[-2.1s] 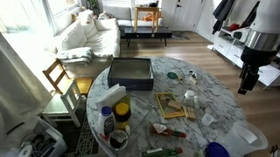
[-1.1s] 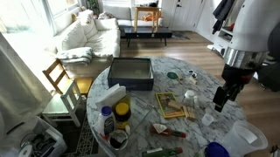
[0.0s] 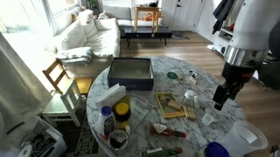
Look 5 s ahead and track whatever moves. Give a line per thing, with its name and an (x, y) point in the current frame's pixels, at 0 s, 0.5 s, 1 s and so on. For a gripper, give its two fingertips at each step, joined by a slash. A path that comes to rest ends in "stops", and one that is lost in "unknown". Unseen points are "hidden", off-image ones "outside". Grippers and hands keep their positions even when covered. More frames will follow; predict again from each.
red hot sauce bottle: (166, 130) (166, 130) (166, 130) (166, 130) (166, 130) (166, 130) (166, 130) (166, 130) (166, 130) (166, 125) (167, 121)
gripper: (230, 99)/(218, 108) (224, 100)/(206, 106) (221, 119)/(199, 118) (221, 122)/(198, 120) (214, 128)/(193, 120) (202, 135)/(185, 122) (190, 140)/(179, 125) (182, 139)/(177, 128) (179, 136)/(177, 131) (179, 130)/(177, 125) (182, 120)/(179, 116)

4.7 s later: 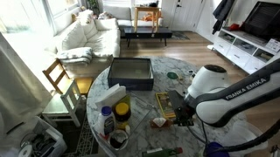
red hot sauce bottle: (166, 123) (167, 121) (169, 119) (169, 119) (169, 119) (169, 119) hidden hidden hidden (180, 118) (180, 118)
gripper: (179, 126)/(177, 121) (183, 118)/(180, 113) (184, 110)/(180, 106) (182, 110)/(178, 106) (182, 105)/(178, 101) (181, 105)/(176, 102) (179, 106)/(174, 103) (183, 109)/(168, 101) (181, 109)/(168, 102) (180, 108)/(163, 99) (190, 102)/(175, 96)

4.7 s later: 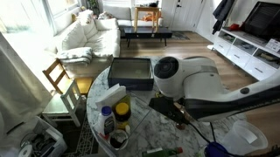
red hot sauce bottle: (180, 118) (181, 118) (181, 118) (172, 115) (168, 119) (171, 115) (172, 116) (172, 119) stops
gripper: (184, 105)/(168, 98) (192, 102)/(178, 96) (188, 107)/(178, 102) (184, 107)/(179, 105) (180, 107)/(175, 105) (181, 99)/(176, 96) (180, 101)/(175, 99) (178, 106)/(173, 104) (183, 107)/(171, 103) (189, 107)/(171, 99) (190, 104)/(171, 95)

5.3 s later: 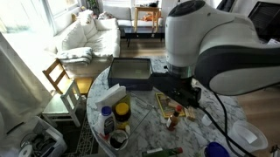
green hot sauce bottle: (161, 153) (161, 153) (161, 153) (161, 153) (161, 153) (161, 153) (161, 153) (161, 153) (161, 154) (159, 148) (157, 142)
gripper: (189, 101)/(171, 91) (191, 124)/(170, 109) (190, 151)/(171, 131) (189, 151)/(171, 130) outside/(178, 139) outside/(180, 144) outside/(177, 147) outside/(174, 147) outside/(173, 151) (174, 145)/(169, 139) (170, 133)/(165, 128)

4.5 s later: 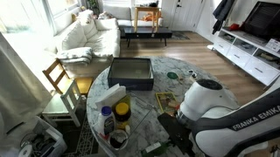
green hot sauce bottle: (159, 148) (157, 143) (156, 137) (156, 134) (158, 130) (162, 128) (165, 128) (167, 130) stops
gripper: (174, 146)/(170, 140) (170, 133)/(165, 129) (169, 125)/(163, 120) (168, 123)/(162, 119) (167, 120)/(161, 116) (168, 120)/(162, 117) (171, 119)/(165, 116) (177, 122)/(168, 118) (182, 118)/(163, 110) (180, 95)/(162, 86) (181, 94)/(164, 85)

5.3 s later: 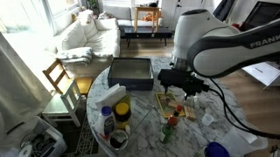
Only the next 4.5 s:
gripper: (185, 98)/(167, 92) (191, 101)/(173, 97) (189, 109)/(173, 105) (185, 112)/(171, 107) (183, 109)/(169, 104) (181, 110)/(167, 106) (184, 106)/(169, 103) (183, 109)/(169, 106) (182, 108)/(168, 105) (177, 106)/(169, 104)

